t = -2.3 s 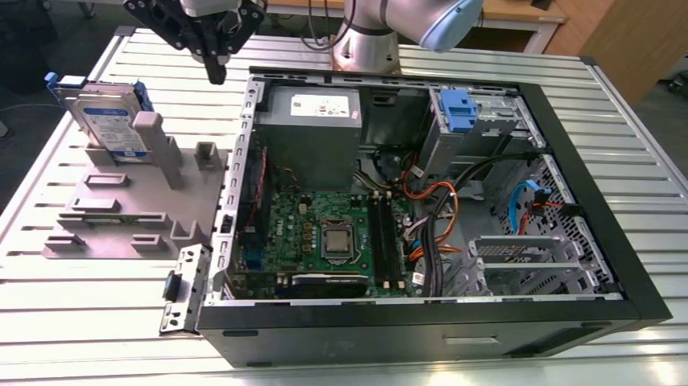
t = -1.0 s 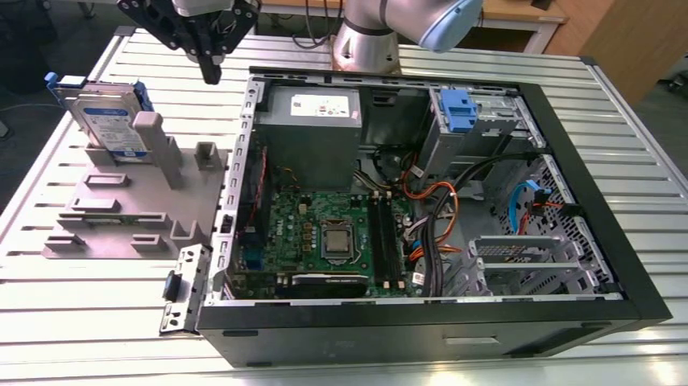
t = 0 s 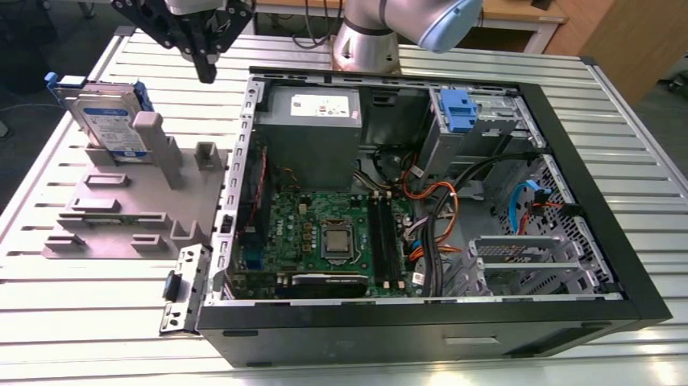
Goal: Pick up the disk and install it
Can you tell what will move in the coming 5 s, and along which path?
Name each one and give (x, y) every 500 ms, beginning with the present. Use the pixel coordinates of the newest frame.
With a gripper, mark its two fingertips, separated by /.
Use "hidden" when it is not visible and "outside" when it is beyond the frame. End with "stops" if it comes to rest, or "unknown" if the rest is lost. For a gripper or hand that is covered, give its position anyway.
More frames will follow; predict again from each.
gripper: (211, 78)/(210, 78) (207, 78)/(207, 78) (206, 78)/(205, 78) (205, 78)/(205, 78) (202, 78)/(202, 78) (198, 77)/(197, 77) (193, 77)/(192, 77) (188, 77)/(187, 77) stops

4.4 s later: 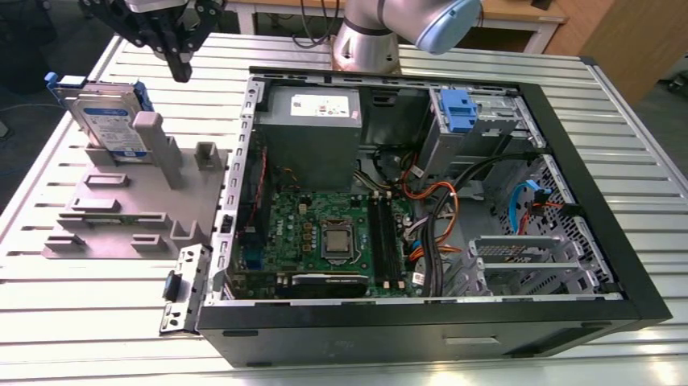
gripper: (186, 77)/(186, 77) (183, 77)/(183, 77) (178, 77)/(178, 77) (172, 76)/(172, 76) (165, 75)/(165, 75) (159, 74)/(158, 74) (151, 73)/(151, 73) (147, 73)/(146, 73) stops

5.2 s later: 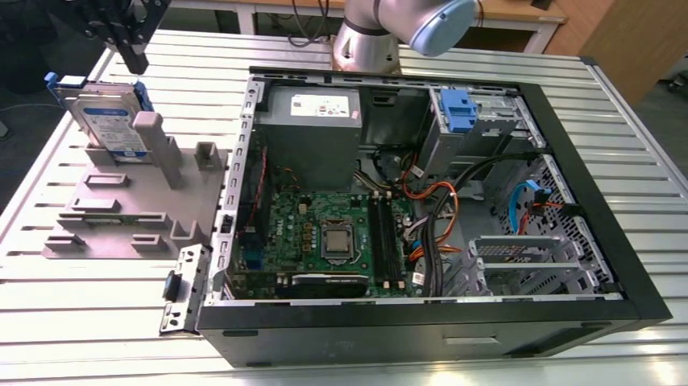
gripper: (143, 69)/(142, 69) (134, 65)/(134, 65) (128, 63)/(128, 63) (128, 63)/(127, 63) (126, 63)/(126, 63) (124, 62)/(124, 62) (120, 61)/(120, 61) (116, 60)/(116, 60) (112, 58)/(111, 58) (107, 56)/(106, 56) (97, 54)/(96, 54)

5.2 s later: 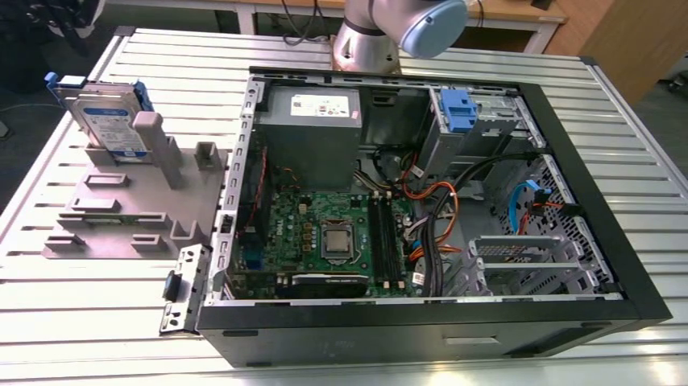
gripper: (92, 53)/(91, 53) (77, 52)/(77, 52) (66, 51)/(65, 51) (57, 52)/(57, 52) stops

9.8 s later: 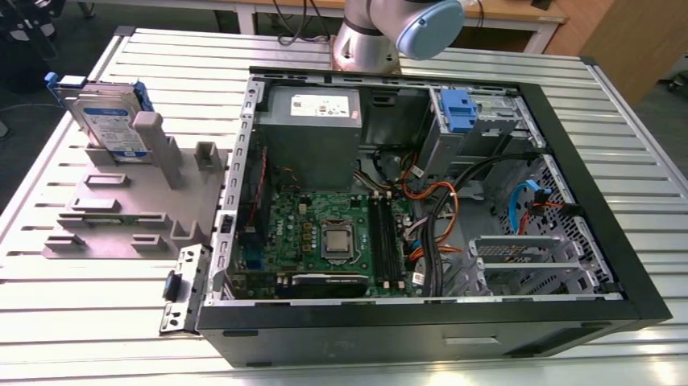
gripper: (52, 53)/(51, 54) (51, 54)/(51, 54) (51, 54)/(51, 54) (51, 54)/(50, 54) (52, 53)/(49, 54) (53, 53)/(47, 55) (55, 53)/(46, 57) (64, 52)/(38, 64) (70, 50)/(33, 70) (74, 47)/(28, 76) (74, 51)/(33, 81)

